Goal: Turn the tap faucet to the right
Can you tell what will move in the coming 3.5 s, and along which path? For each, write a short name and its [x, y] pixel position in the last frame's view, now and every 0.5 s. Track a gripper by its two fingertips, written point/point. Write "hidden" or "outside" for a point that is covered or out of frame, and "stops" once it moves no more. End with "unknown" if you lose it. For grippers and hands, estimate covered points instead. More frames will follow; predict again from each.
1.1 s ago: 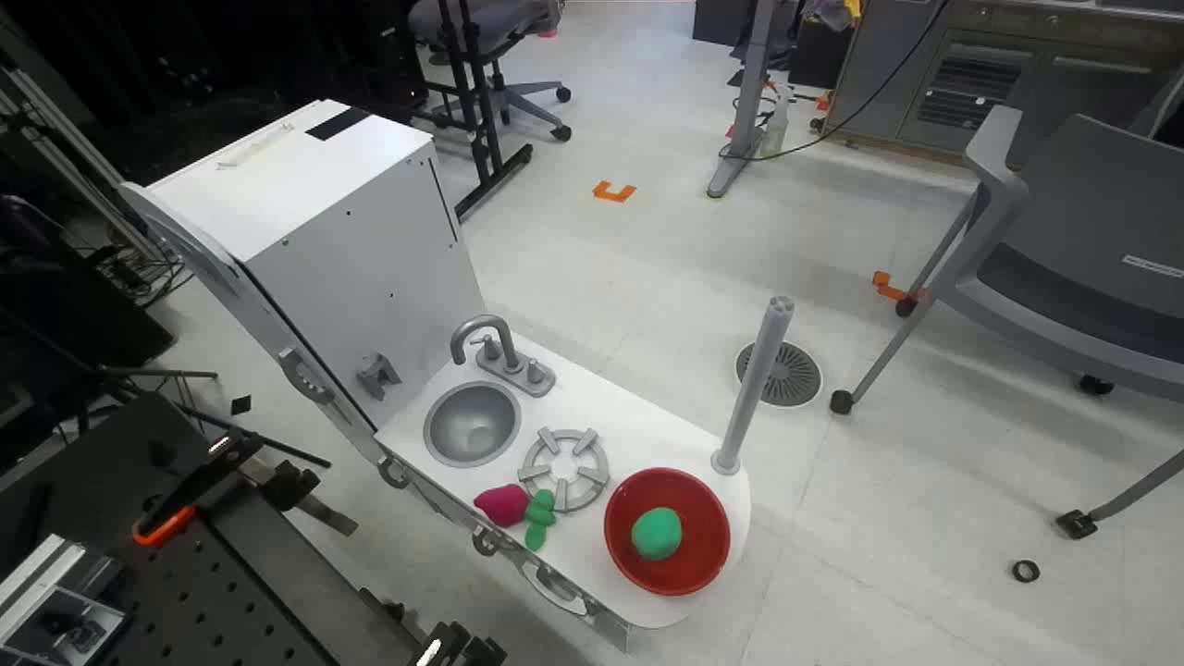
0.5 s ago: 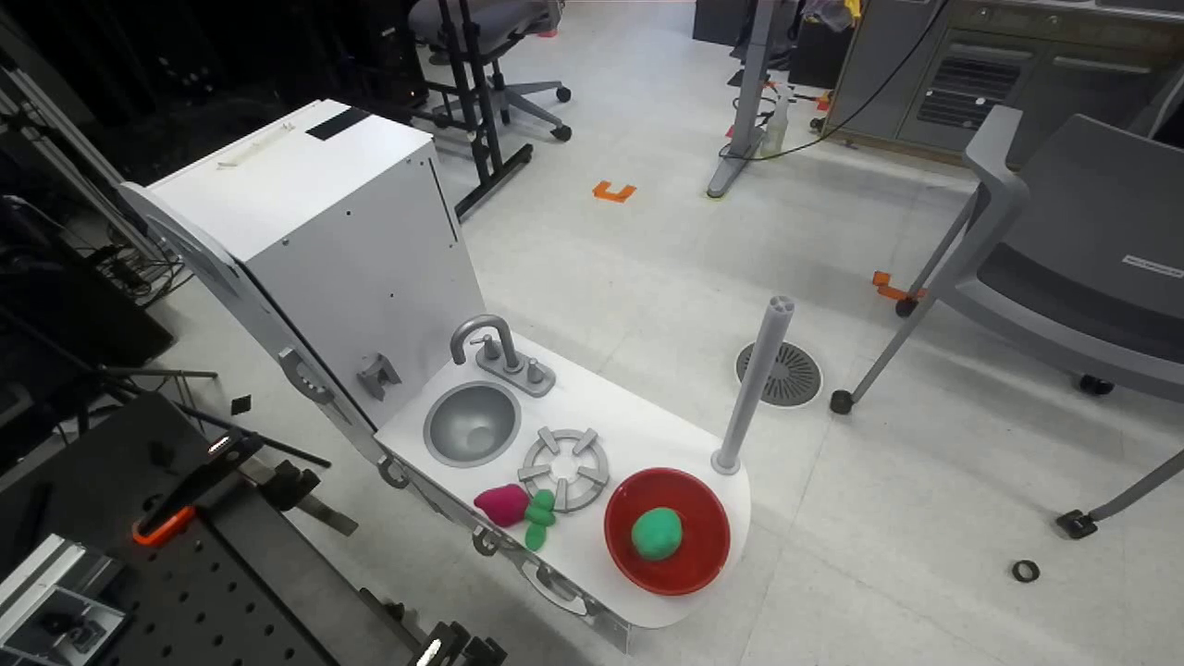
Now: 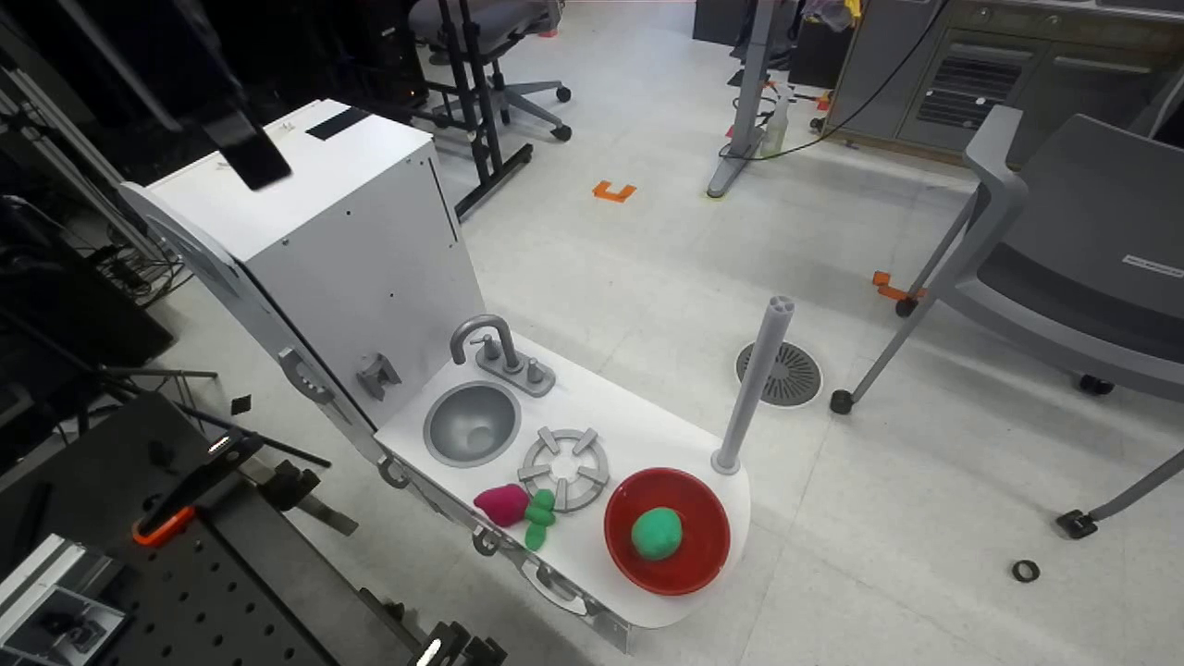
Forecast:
gripper: [278, 177]/[252, 123] [400, 320]/[378, 277] [448, 360]/[426, 324] [467, 373]/[443, 337] [465, 373]/[439, 339] [488, 386]/[461, 356] [502, 427]/[480, 395] [561, 468]/[544, 432]

